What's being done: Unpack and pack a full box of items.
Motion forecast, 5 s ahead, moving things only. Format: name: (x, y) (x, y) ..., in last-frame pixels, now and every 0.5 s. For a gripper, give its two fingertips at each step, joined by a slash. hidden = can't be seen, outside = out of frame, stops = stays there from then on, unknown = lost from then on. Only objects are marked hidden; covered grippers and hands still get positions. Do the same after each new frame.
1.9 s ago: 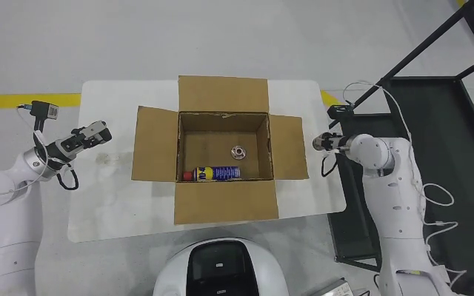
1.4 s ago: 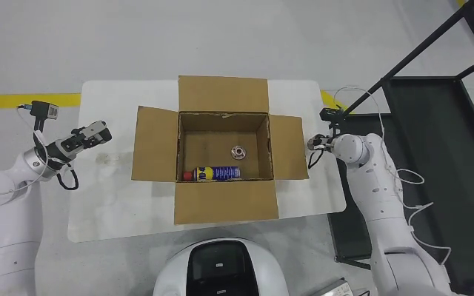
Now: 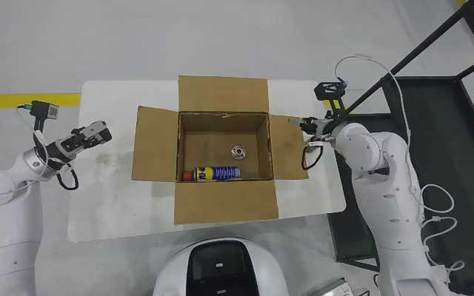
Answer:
robot's right gripper: (287, 121)/(325, 118) (226, 150)/(264, 136) (218, 152)/(255, 140) (218, 152)/(255, 140) (218, 152)/(255, 140) (215, 151)/(250, 138) (217, 154)/(244, 145) (222, 153)/(244, 147) (225, 152)/(241, 148) (227, 153)/(241, 149) (231, 150)/(232, 150)

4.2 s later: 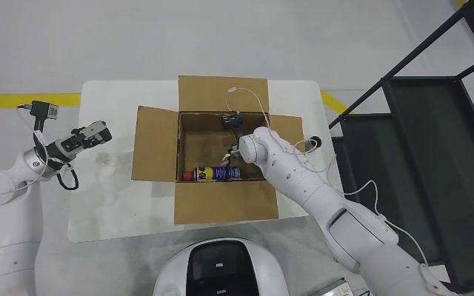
silver metal flange: (238, 152) (236, 152) (234, 150) (234, 147) (235, 148) (235, 148) (263, 147) (307, 158) (319, 169) (313, 170) (312, 168)
robot's right gripper: (227, 152)/(240, 148) (232, 152)/(237, 151) (228, 149)/(229, 148) (231, 147)/(233, 146) (231, 148)/(232, 147) (231, 148)/(232, 147) (248, 145)/(250, 144) (314, 154)/(316, 154) (313, 169)/(314, 169) (311, 165)/(312, 165) (300, 161)/(327, 166)

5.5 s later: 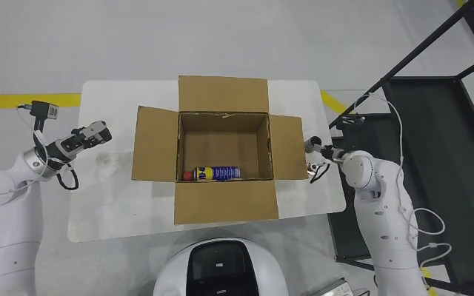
blue WD-40 spray can with red cap: (213, 174) (213, 174) (213, 174) (213, 174) (213, 174) (213, 174) (213, 174) (213, 174) (212, 174) (212, 171) (210, 161)
robot's right gripper: (311, 146)/(350, 153) (256, 144)/(292, 122) (230, 157)/(256, 124) (229, 165)/(249, 128) (224, 165)/(241, 128) (224, 165)/(241, 128) (218, 180)/(228, 142) (214, 180)/(223, 144) (219, 185)/(226, 151) (218, 186)/(226, 156) (216, 172)/(220, 157)

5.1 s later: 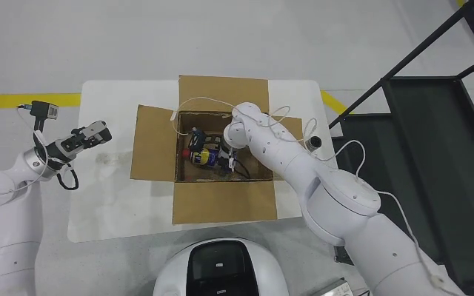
blue WD-40 spray can with red cap: (210, 158) (210, 151) (224, 152) (226, 159) (225, 163) (225, 162) (224, 156) (218, 147) (235, 141) (257, 137) (266, 132)
robot's right gripper: (215, 169)/(219, 154) (212, 159)/(216, 144) (227, 163)/(233, 147) (227, 173)/(237, 148) (211, 174)/(227, 143) (211, 172)/(225, 147) (211, 161)/(218, 148) (205, 151)/(210, 136) (216, 153)/(220, 134) (249, 146)/(256, 126) (252, 147)/(259, 127)

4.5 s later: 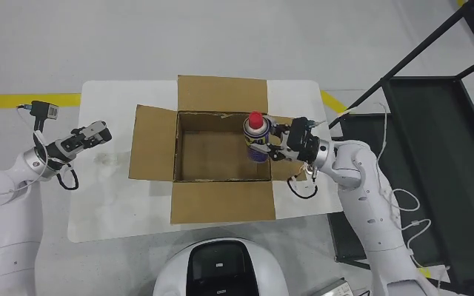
blue WD-40 spray can with red cap: (257, 137) (266, 132) (282, 133) (308, 141) (332, 148) (347, 165) (334, 176) (333, 180) stops
robot's right gripper: (249, 146)/(256, 126) (252, 147)/(259, 127) (286, 132)/(299, 115) (322, 151)/(338, 139) (322, 151)/(338, 139) (338, 170)/(354, 163) (328, 174)/(344, 169) (327, 177)/(342, 173) (319, 186)/(347, 176) (317, 189)/(349, 179) (317, 182)/(341, 175)

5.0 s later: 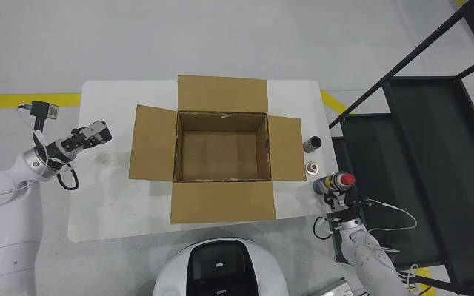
blue WD-40 spray can with red cap: (333, 184) (336, 176) (322, 162) (299, 160) (291, 159) (253, 153) (225, 152) (224, 161) (222, 170) stops
robot's right gripper: (317, 182)/(341, 175) (326, 179)/(340, 171) (307, 167)/(324, 152) (278, 169)/(292, 152) (278, 169)/(291, 151) (236, 167)/(244, 146) (225, 165)/(229, 146) (225, 171)/(227, 152) (216, 176)/(224, 133) (264, 162)/(292, 124) (301, 168)/(333, 146)

